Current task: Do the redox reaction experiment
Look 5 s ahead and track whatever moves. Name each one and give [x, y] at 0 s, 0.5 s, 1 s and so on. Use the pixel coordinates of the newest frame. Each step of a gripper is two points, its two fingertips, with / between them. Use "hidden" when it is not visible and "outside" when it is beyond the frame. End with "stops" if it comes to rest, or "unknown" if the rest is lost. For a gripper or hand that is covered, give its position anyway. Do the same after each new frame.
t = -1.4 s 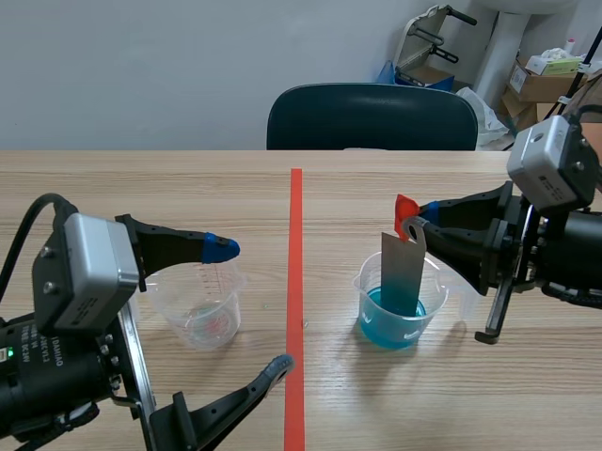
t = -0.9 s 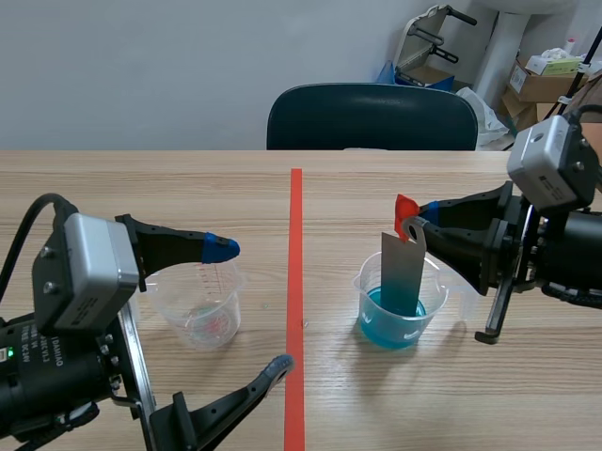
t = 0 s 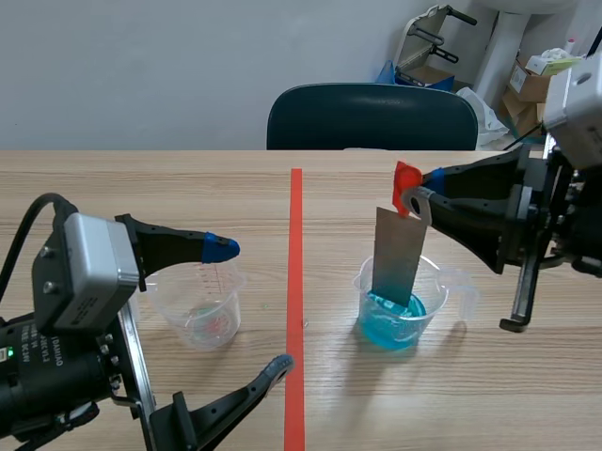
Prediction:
metal plate with red clip: [399, 241] [406, 209] [414, 176] [420, 150] [420, 150] [420, 150] [419, 150] [417, 147] [417, 147] [418, 148] [420, 155]
robot's right gripper: [415, 192]/[415, 190] [442, 132]/[443, 130] [446, 68]/[447, 66] [442, 67]/[443, 65] [442, 67]/[443, 65] [442, 67]/[443, 65] [442, 67]/[443, 65] [441, 62]/[442, 60] [441, 63]/[442, 61] [440, 64]/[441, 62] [440, 72]/[441, 70]

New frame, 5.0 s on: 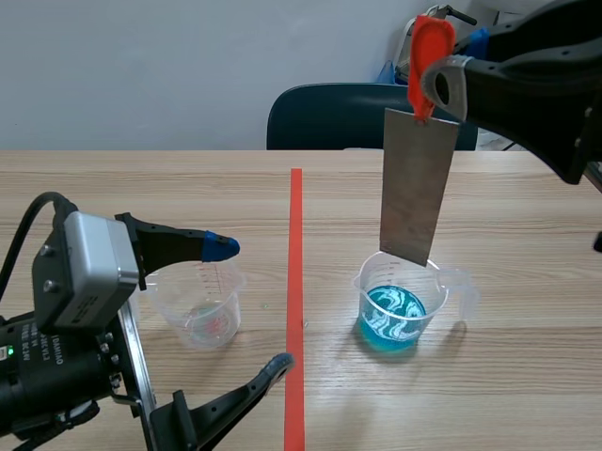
robot's left gripper: [232, 254]/[283, 348] [255, 296]/[255, 296] [293, 224]/[293, 224] [317, 241]/[317, 241] [326, 233]/[326, 233] [336, 238]/[336, 238] [337, 237]/[337, 237] [278, 256]/[278, 256] [182, 227]/[208, 265] [39, 266]/[87, 386] outside

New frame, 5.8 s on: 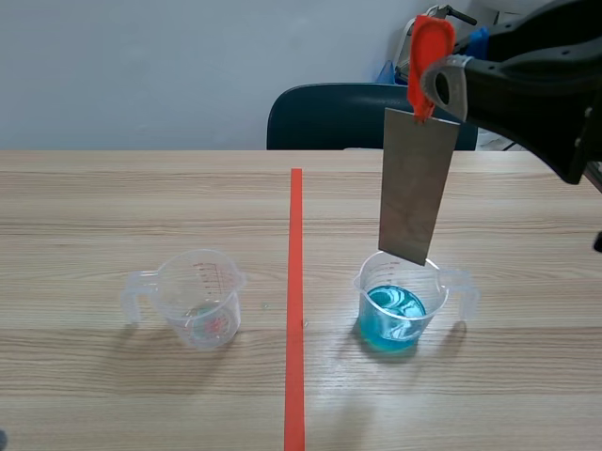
metal plate with red clip: [420, 155] [420, 155] [420, 155] [420, 155] [420, 155] [347, 149] [275, 144] [199, 142] [108, 155] [104, 161] [104, 161]
robot's right gripper: [440, 72]/[441, 70] [440, 72]/[441, 70] [440, 72]/[441, 70] [440, 72]/[441, 70] [440, 72]/[441, 70] [420, 59]/[421, 57] [309, 39]/[310, 36] [177, 58]/[178, 56] [66, 67]/[68, 65] [60, 72]/[61, 70] [60, 72]/[61, 70]

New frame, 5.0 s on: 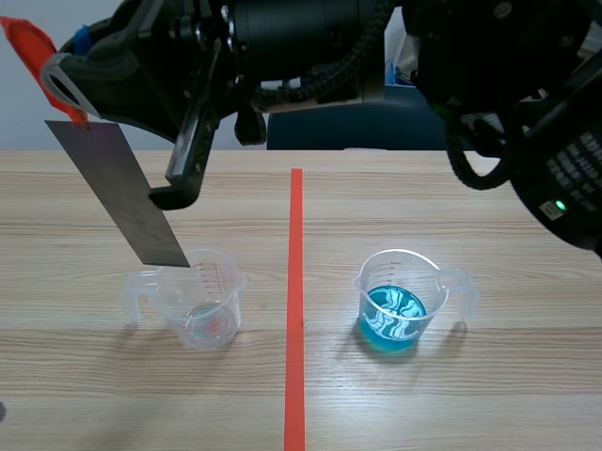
metal plate with red clip: [104, 161] [104, 161] [104, 161] [104, 161] [104, 161] [104, 161] [104, 161] [114, 166] [135, 189] [149, 220] [160, 240]
robot's right gripper: [60, 72]/[61, 70] [60, 72]/[61, 70] [60, 72]/[61, 70] [60, 72]/[61, 70] [60, 72]/[61, 70] [60, 72]/[61, 70] [60, 72]/[61, 70] [62, 71]/[63, 69] [96, 123]/[97, 121] [130, 162]/[131, 161] [155, 205]/[155, 204]

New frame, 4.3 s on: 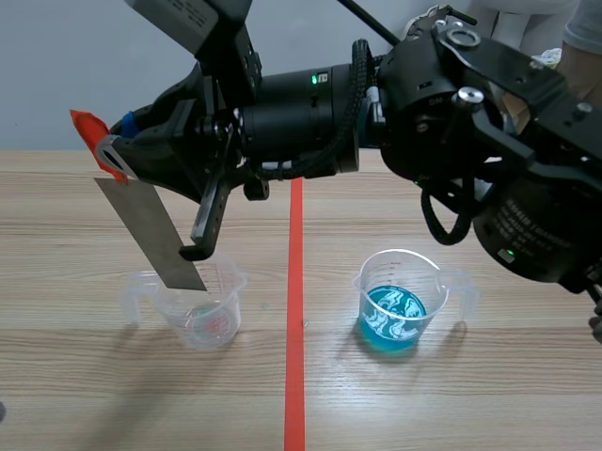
metal plate with red clip: [145, 211] [156, 232] [166, 252] [175, 272] [172, 291] [171, 302] stops
robot's right gripper: [109, 144]/[110, 142] [151, 186]/[151, 185] [156, 224]/[157, 222] [156, 225]/[157, 223] [141, 268]/[174, 196] [138, 275]/[177, 191] stops

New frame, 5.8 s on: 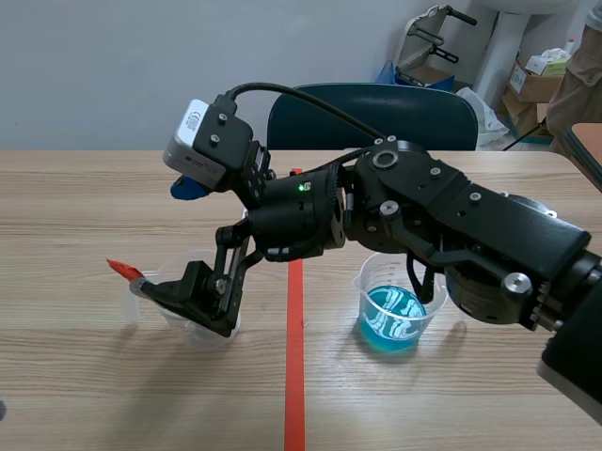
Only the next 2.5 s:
robot's left gripper: outside outside outside outside/[31, 242] [49, 181]/[134, 237] [51, 164]/[140, 219]
robot's right gripper: [139, 276]/[177, 192] [195, 268]/[230, 185] [299, 245]/[351, 161] [419, 214]/[490, 144] [426, 220]/[515, 151] [426, 223]/[515, 153]

